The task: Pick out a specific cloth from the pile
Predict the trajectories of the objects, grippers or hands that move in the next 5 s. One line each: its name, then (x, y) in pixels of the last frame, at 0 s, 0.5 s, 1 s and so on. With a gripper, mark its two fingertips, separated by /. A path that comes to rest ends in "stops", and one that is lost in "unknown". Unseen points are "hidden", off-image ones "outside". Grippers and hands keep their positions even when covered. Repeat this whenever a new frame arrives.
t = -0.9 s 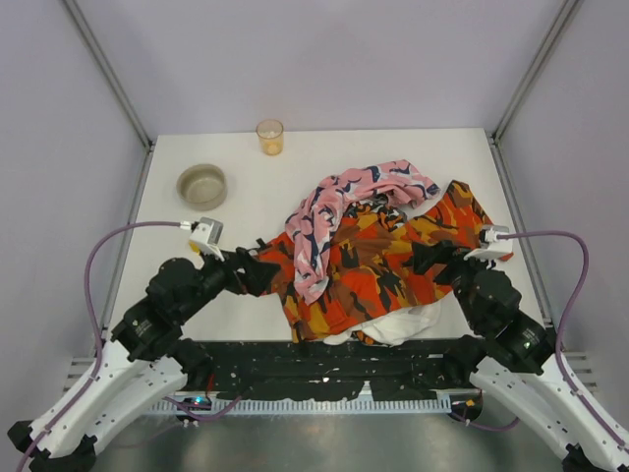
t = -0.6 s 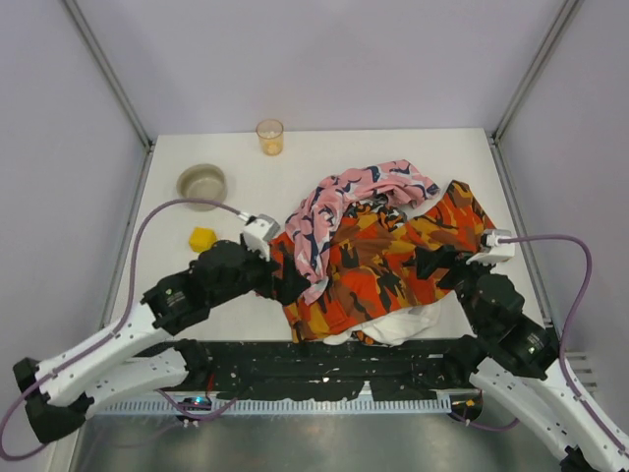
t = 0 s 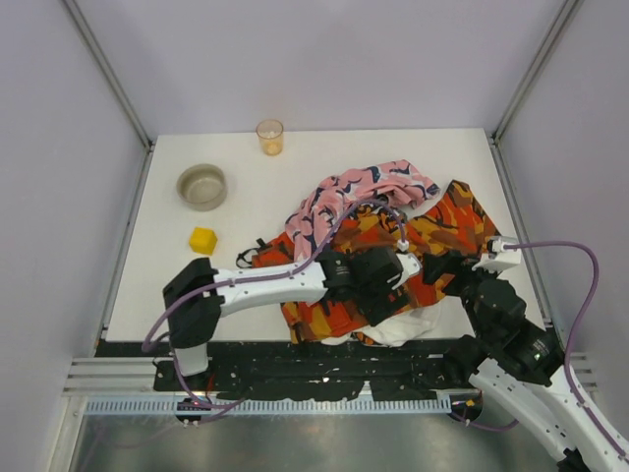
grey cloth: hidden hidden hidden hidden (381, 262) (381, 262) (385, 258) (402, 239) (414, 191) (437, 157) (444, 155)
orange camouflage cloth: (378, 262) (376, 263) (374, 263) (370, 231) (361, 222) (360, 221) (359, 221) (361, 229) (371, 239) stops
pink patterned cloth: (344, 208) (342, 208) (339, 203) (353, 175) (357, 169) (358, 169) (358, 169) (352, 171) (331, 177) stops
white cloth: (391, 317) (395, 317) (390, 310) (377, 242) (360, 231) (357, 231) (357, 231) (354, 241) (357, 266) (367, 285) (366, 285)
black, orange and white patterned cloth: (371, 270) (371, 273) (371, 277) (360, 273) (349, 269) (347, 269) (348, 271) (349, 288) (355, 309) (363, 320) (363, 320)
left gripper: (405, 303)/(378, 325) (412, 306)/(385, 329) (387, 306)/(374, 314) (363, 208)/(353, 215) (348, 193)/(338, 201) (345, 194)/(335, 202) (343, 196)/(333, 205) (342, 214)/(332, 222) (337, 243)/(327, 249) (354, 235)/(342, 275) (335, 241)/(328, 284)
right gripper: (425, 256)/(427, 283) (426, 257)/(427, 284) (433, 257)/(434, 285) (426, 263)/(427, 290) (395, 276)/(398, 296) (390, 268)/(388, 287) (392, 259)/(388, 274) (401, 216)/(404, 224) (427, 144)/(432, 154) (453, 94)/(454, 109) (457, 104)/(460, 116)

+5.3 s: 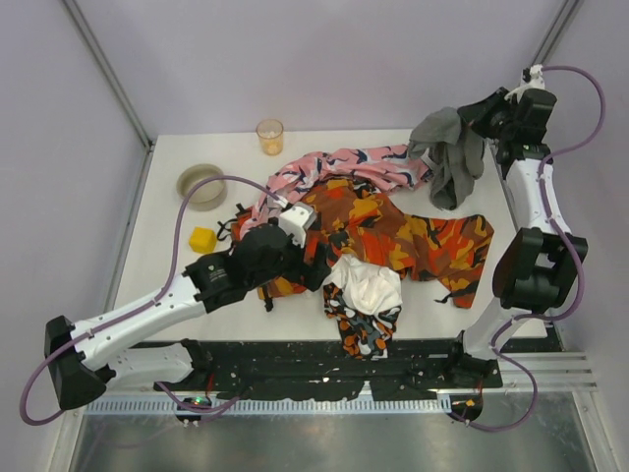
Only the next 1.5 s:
grey cloth: (449, 154) (462, 168) (471, 186) (474, 187)
left gripper: (323, 246)/(318, 289) (326, 246)/(319, 288) (329, 241)/(322, 286) (311, 243)/(308, 289)
right gripper: (459, 110)/(465, 120) (488, 128)/(493, 139) (478, 151)/(490, 162) (486, 144)/(502, 158)

